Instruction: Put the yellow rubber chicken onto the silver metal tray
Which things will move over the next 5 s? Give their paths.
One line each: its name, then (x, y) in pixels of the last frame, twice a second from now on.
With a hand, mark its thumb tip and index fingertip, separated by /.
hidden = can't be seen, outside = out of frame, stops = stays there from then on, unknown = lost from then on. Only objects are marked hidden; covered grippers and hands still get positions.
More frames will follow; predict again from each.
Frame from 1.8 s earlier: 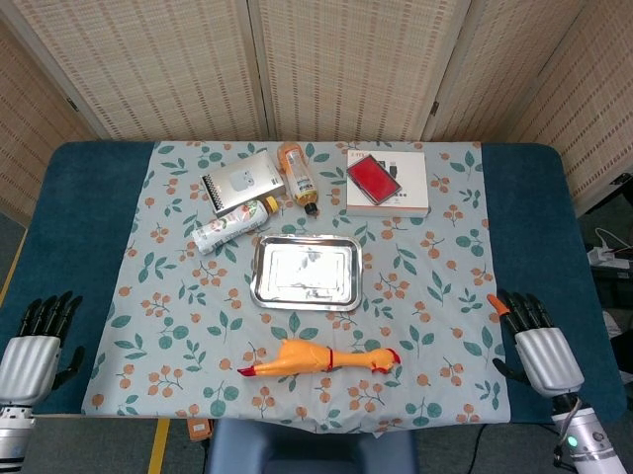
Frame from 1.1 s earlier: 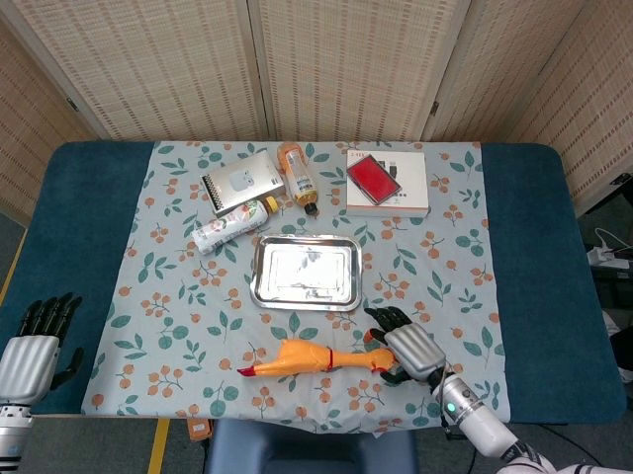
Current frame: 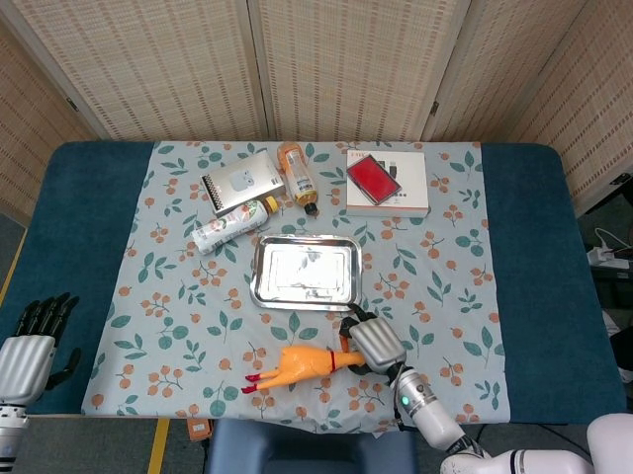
yellow rubber chicken: (320, 363) (315, 353) (317, 334) (302, 334) (279, 335) (267, 334) (268, 335) (274, 338) (277, 341) stops
left robot hand: (78, 350)/(78, 297) (89, 351)/(91, 300) (167, 367)/(175, 312) (221, 361)/(231, 306) (243, 357)/(253, 303) (246, 349)/(254, 293) (247, 350)/(256, 306) (251, 354)/(261, 318) (256, 357)/(265, 313) (259, 360)/(267, 302) (258, 356)/(267, 305)
right robot hand: (349, 366)/(345, 351) (343, 357)/(342, 343) (346, 341)/(345, 325) (330, 340)/(329, 324) (307, 342)/(306, 326) (294, 345)/(295, 329) (295, 345)/(296, 329) (301, 346)/(301, 331) (304, 347)/(304, 333) stops

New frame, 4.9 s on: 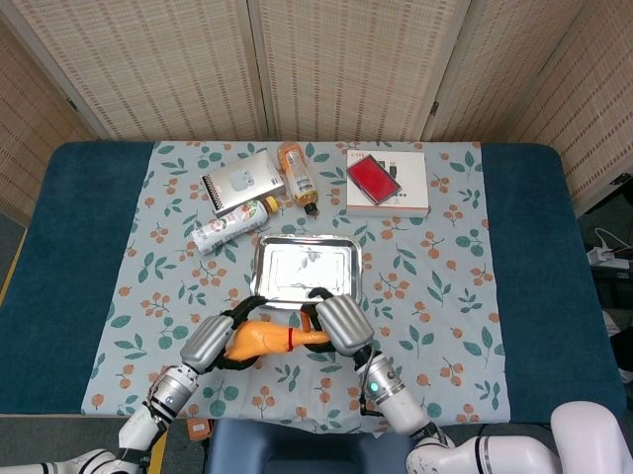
yellow rubber chicken: (279, 339) (279, 338) (281, 342) (291, 339) (316, 305) (315, 281) (308, 280) (315, 279) (325, 260) stops
left robot hand: (258, 356)/(267, 301) (256, 353)/(267, 318) (259, 359)/(269, 321) (258, 364)/(267, 303) (191, 317)/(189, 256) (179, 322)/(178, 262) (181, 319)/(180, 261) (179, 320)/(178, 262) (177, 321)/(175, 262) (116, 361)/(115, 303) (65, 374)/(57, 319)
right robot hand: (306, 346)/(307, 331) (304, 348)/(307, 333) (307, 348)/(309, 333) (316, 341)/(318, 326) (339, 316)/(345, 301) (337, 293)/(343, 279) (326, 294)/(333, 279) (333, 290)/(327, 238) (337, 290)/(330, 227) (417, 326)/(408, 256) (504, 369)/(510, 296)

